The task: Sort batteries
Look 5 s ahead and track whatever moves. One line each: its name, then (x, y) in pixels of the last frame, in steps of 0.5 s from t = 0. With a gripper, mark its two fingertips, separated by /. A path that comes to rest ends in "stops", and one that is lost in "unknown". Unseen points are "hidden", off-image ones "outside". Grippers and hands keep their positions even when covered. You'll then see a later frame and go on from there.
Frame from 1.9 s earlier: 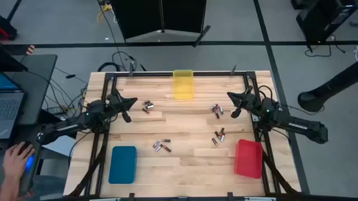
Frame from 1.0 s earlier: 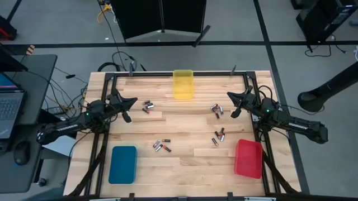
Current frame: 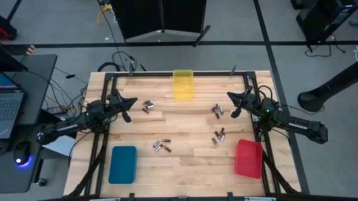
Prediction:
robot's left gripper: (138, 99)/(138, 99) (138, 99)/(138, 99) (137, 98)/(137, 98) (139, 106)/(139, 107) (153, 108)/(153, 108) (162, 118)/(162, 118) (154, 139)/(155, 139) (154, 141)/(158, 146) (155, 139)/(159, 143) (154, 140)/(157, 145) (153, 140)/(154, 141)

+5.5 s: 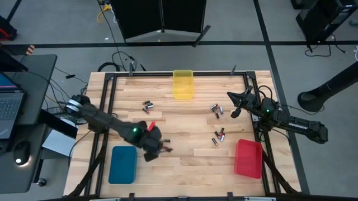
robot's left gripper: (150, 142)/(151, 143) (128, 161)/(129, 163) (125, 158)/(125, 159) (124, 158)/(125, 163) (138, 158)/(138, 159) (166, 146)/(166, 146) (168, 129)/(168, 129) (167, 125)/(167, 126) (167, 116)/(167, 116) stops
robot's right gripper: (227, 93)/(227, 92) (227, 93)/(227, 92) (227, 93)/(227, 92) (227, 93)/(227, 92) (227, 93)/(227, 92) (227, 93)/(227, 92) (227, 93)/(227, 92) (228, 91)/(228, 91) (213, 115)/(213, 114) (212, 134)/(214, 132) (213, 144)/(216, 140)

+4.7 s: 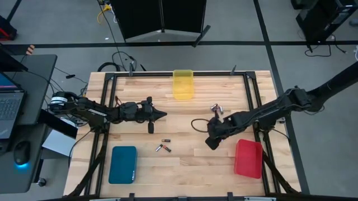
robot's right gripper: (212, 140)/(215, 137) (213, 144)/(217, 141) (214, 143)/(216, 142) (214, 149)/(215, 148) (243, 156)/(245, 155) (240, 154)/(242, 153) (243, 158)/(244, 157) (236, 153)/(238, 152) (239, 155)/(240, 155) (239, 153)/(242, 153) (239, 154)/(244, 154)

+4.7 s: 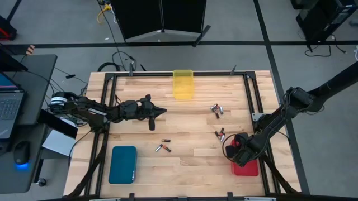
robot's left gripper: (167, 110)/(167, 110) (167, 111)/(167, 111) (168, 116)/(168, 116) (159, 120)/(159, 120) (153, 119)/(153, 119) (146, 114)/(146, 115) (147, 111)/(146, 115) (148, 111)/(147, 115) (145, 114)/(145, 115) (151, 113)/(151, 115) (165, 90)/(165, 91)
robot's right gripper: (238, 154)/(242, 153) (241, 157)/(245, 156) (240, 142)/(243, 140) (207, 129)/(208, 128) (211, 115)/(211, 114) (207, 114)/(209, 112) (207, 114)/(209, 112) (207, 114)/(208, 112) (207, 114)/(208, 112) (208, 115)/(209, 113) (209, 116)/(210, 114)

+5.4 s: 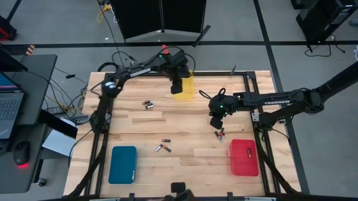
robot's left gripper: (181, 83)/(182, 84) (183, 85)/(183, 86) (182, 85)/(182, 86) (180, 83)/(181, 87) (184, 76)/(184, 76) (186, 74)/(186, 74) (193, 76)/(193, 76) (198, 76)/(198, 76) (196, 85)/(196, 85) (174, 103)/(174, 103) (168, 110)/(168, 110)
robot's right gripper: (210, 115)/(210, 114) (209, 115)/(210, 113) (209, 113)/(210, 112) (209, 114)/(210, 112) (208, 113)/(208, 112) (204, 114)/(205, 114) (202, 113)/(202, 113) (202, 110)/(202, 110) (206, 110)/(206, 110) stops

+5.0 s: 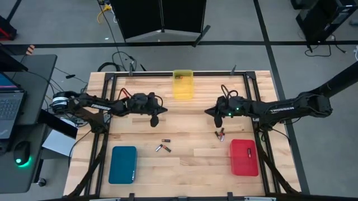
silver battery: hidden hidden hidden hidden (221, 110) hidden hidden hidden hidden (195, 107) (192, 112)
robot's left gripper: (168, 110)/(168, 110) (168, 109)/(168, 110) (168, 109)/(168, 110) (168, 109)/(168, 109) (168, 109)/(168, 109) (168, 109)/(168, 109) (168, 109)/(168, 109) (168, 109)/(168, 109) (169, 106)/(169, 106) (177, 106)/(177, 109) (186, 107)/(184, 113)
robot's right gripper: (205, 112)/(205, 111) (211, 109)/(211, 108) (214, 109)/(214, 108) (214, 109)/(215, 108) (224, 110)/(228, 108) (223, 113)/(227, 111) (221, 113)/(225, 111) (223, 113)/(225, 111) (214, 109)/(216, 108) (195, 110)/(195, 108) (192, 114)/(192, 112)

